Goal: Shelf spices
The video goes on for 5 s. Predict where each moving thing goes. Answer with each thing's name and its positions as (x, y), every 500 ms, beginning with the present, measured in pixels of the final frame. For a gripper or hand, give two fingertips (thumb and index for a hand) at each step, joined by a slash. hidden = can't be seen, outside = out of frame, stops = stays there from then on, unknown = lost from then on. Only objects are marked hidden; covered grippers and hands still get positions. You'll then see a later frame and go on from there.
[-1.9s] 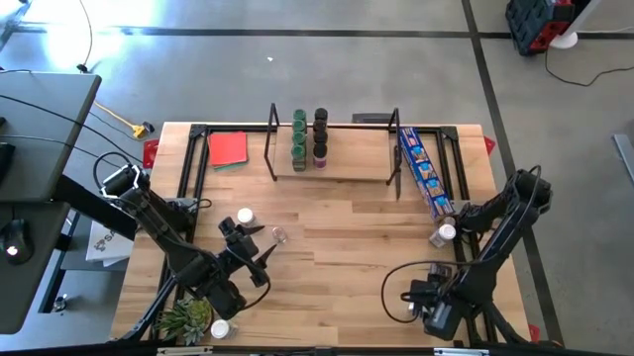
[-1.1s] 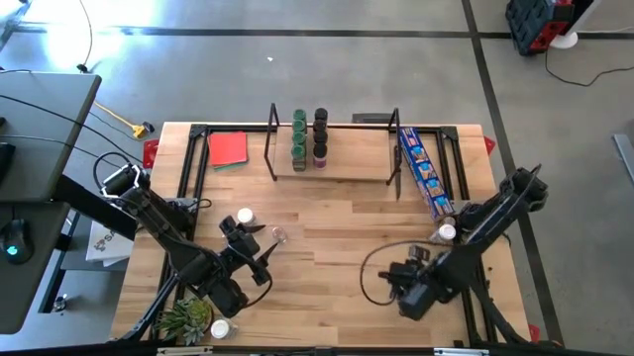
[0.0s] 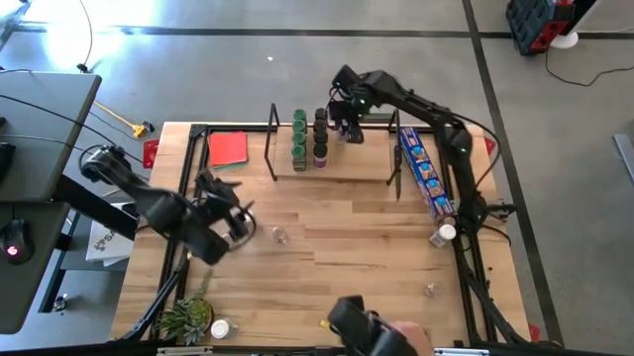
white-capped spice jar: (443, 235) (443, 235) (443, 235) (443, 235) (443, 235) hidden hidden hidden hidden (402, 229) (400, 228)
human hand: (381, 334)/(382, 320) (374, 323)/(376, 310) (376, 323)/(372, 302) outside outside outside outside outside outside outside outside
robot's left gripper: (243, 184)/(254, 201) (237, 171)/(250, 187) (238, 172)/(251, 189) (239, 174)/(252, 190) (251, 206)/(262, 223) (262, 228)/(273, 244) (265, 226)/(275, 242) stops
robot's right gripper: (340, 135)/(339, 125) (340, 131)/(338, 119) (340, 132)/(338, 118) (346, 120)/(346, 105) (370, 203)/(368, 183) (436, 243)/(442, 227) (444, 241)/(449, 232) (409, 242)/(410, 235) (420, 258)/(420, 251) (417, 216)/(419, 211) (420, 211)/(423, 208)

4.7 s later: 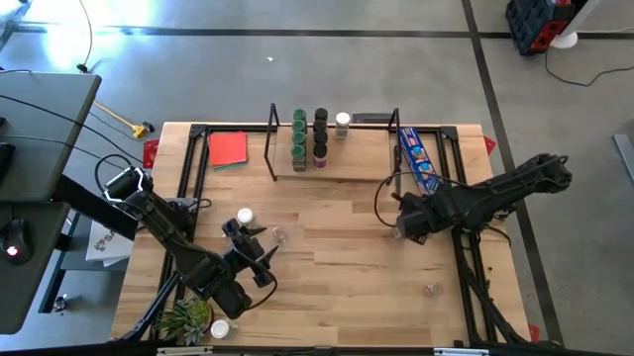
white-capped spice jar: (402, 229) (398, 228) (395, 226) (389, 225) hidden hidden hidden (342, 144) stops
robot's right gripper: (416, 213)/(419, 209) (414, 216)/(419, 210) (400, 226)/(413, 213) (398, 227)/(409, 217) (363, 210)/(367, 198) (342, 161)/(340, 150) (343, 155)/(340, 142) (345, 146)/(342, 130) (341, 188)/(341, 173) (339, 166)/(341, 163) (339, 153)/(339, 153)

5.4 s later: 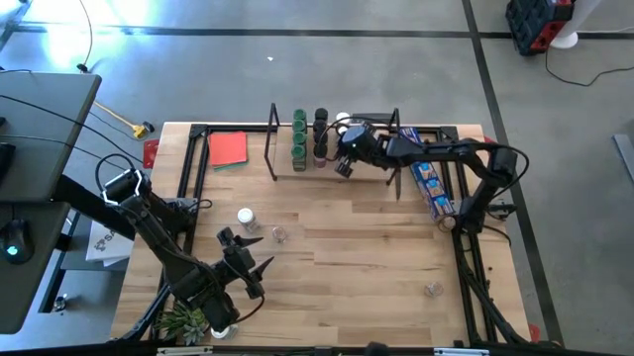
robot's left gripper: (263, 239)/(273, 256) (263, 239)/(273, 256) (263, 239)/(274, 256) (263, 239)/(274, 256) (263, 239)/(274, 256) (263, 240)/(273, 257) (255, 248)/(259, 267) (291, 215)/(291, 234) (259, 217)/(253, 235) (233, 208)/(226, 225) (249, 211)/(240, 227)
robot's right gripper: (340, 145)/(341, 144) (350, 156)/(350, 155) (348, 139)/(349, 138) (352, 144)/(352, 143) (343, 151)/(343, 150) (343, 157)/(344, 156) (333, 229)/(333, 228) (337, 251)/(337, 250) stops

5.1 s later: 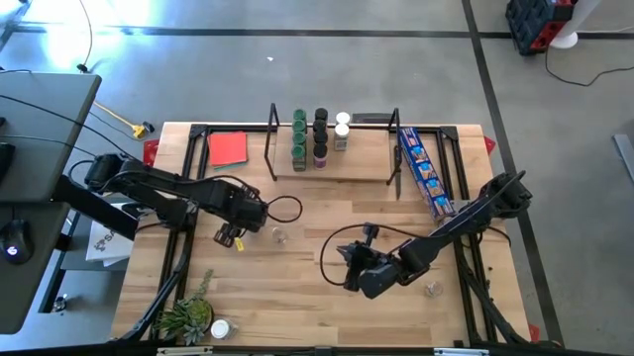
white-capped spice jar: hidden hidden (259, 230) hidden hidden (326, 213) hidden hidden hidden (340, 152) (340, 152)
small clear glass: (279, 235) (279, 235) (279, 235) (279, 235) (295, 233) (322, 230) (327, 229) stops
robot's left gripper: (249, 212)/(241, 227) (260, 219)/(252, 234) (264, 221)/(258, 234) (261, 222)/(250, 238) (263, 225)/(257, 237) (315, 207)/(314, 221) (344, 162)/(347, 174) (339, 143)/(343, 156) (343, 138)/(345, 152) (321, 157)/(323, 175) (270, 197)/(277, 215)
robot's right gripper: (337, 249)/(337, 248) (337, 249)/(337, 248) (337, 249)/(337, 248) (337, 249)/(337, 248) (343, 254)/(343, 253) (376, 256)/(376, 255) (378, 257)/(378, 256) (379, 256)/(379, 256) (379, 255)/(379, 254) (371, 225)/(372, 224) (338, 191)/(338, 190)

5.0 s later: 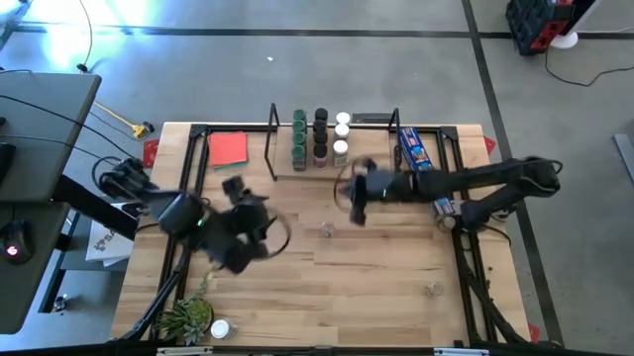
robot's left gripper: (270, 197)/(277, 215) (254, 225)/(261, 241) stops
robot's right gripper: (338, 191)/(338, 190) (338, 152)/(338, 152) (337, 148)/(337, 148) (336, 147)/(336, 147) (336, 140)/(336, 140) (339, 139)/(339, 139) (335, 144)/(335, 144) (339, 147)/(339, 147) (341, 143)/(341, 143) (342, 138)/(342, 138) (341, 166)/(341, 166)

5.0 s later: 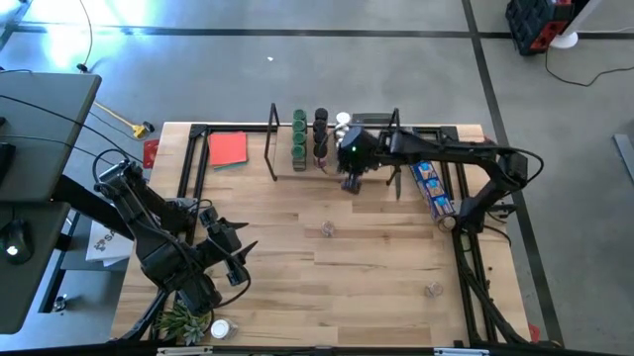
white-capped spice jar: (224, 329) (224, 329) (224, 329) (224, 329) (224, 329) (224, 329) (224, 329) (226, 329) hidden hidden (308, 250)
robot's left gripper: (249, 224)/(257, 241) (249, 224)/(257, 241) (249, 225)/(257, 241) (248, 228)/(256, 245) (229, 281)/(236, 296) (207, 313)/(225, 330) (210, 326)/(230, 340) (218, 318)/(232, 335) (238, 303)/(244, 316) (291, 249)/(293, 262) (311, 238)/(312, 254)
robot's right gripper: (341, 166)/(341, 166) (342, 164)/(342, 164) (340, 158)/(340, 158) (336, 163)/(336, 163) (333, 240)/(333, 240) (339, 241)/(339, 241) (336, 241)/(336, 241) (336, 246)/(336, 246) (349, 262)/(349, 262) (362, 274)/(362, 274) (358, 268)/(358, 268)

